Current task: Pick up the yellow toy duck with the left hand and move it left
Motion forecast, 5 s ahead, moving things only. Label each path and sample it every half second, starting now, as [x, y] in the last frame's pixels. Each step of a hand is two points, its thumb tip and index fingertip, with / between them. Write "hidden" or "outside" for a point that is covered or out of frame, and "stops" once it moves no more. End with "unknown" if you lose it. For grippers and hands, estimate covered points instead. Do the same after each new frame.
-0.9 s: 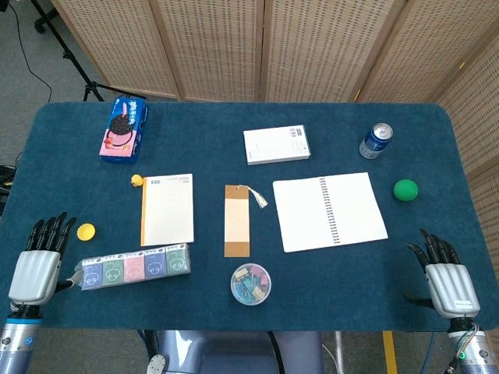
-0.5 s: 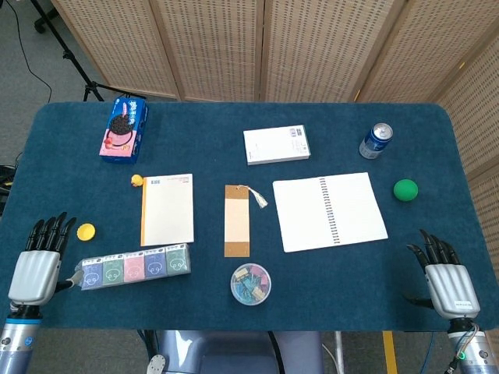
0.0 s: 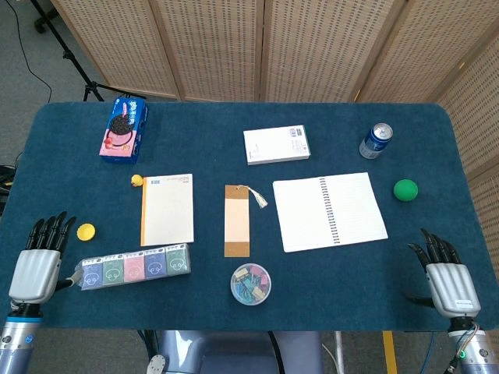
left robot hand: [78, 277]/[76, 217] [80, 263]/[73, 204] [89, 232]/[84, 181] [103, 206]/[103, 173] [113, 196]/[112, 171] [126, 192]/[125, 168] [129, 189]/[129, 168] [133, 186]/[133, 166] [136, 186]/[136, 169] stops

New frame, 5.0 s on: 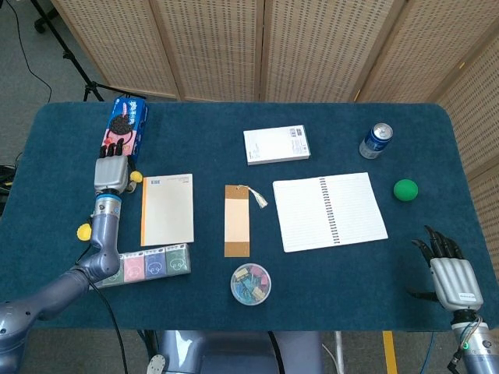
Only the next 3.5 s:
yellow toy duck: [136, 177] [125, 187] [94, 213] [81, 225] [84, 228] stops
left robot hand: [134, 183]/[134, 171] [122, 194]/[122, 180] [91, 221]/[92, 206] [78, 233]/[80, 217] [81, 235]/[82, 220] [83, 238]/[85, 219] [84, 236]/[80, 201] [84, 229]/[75, 180]

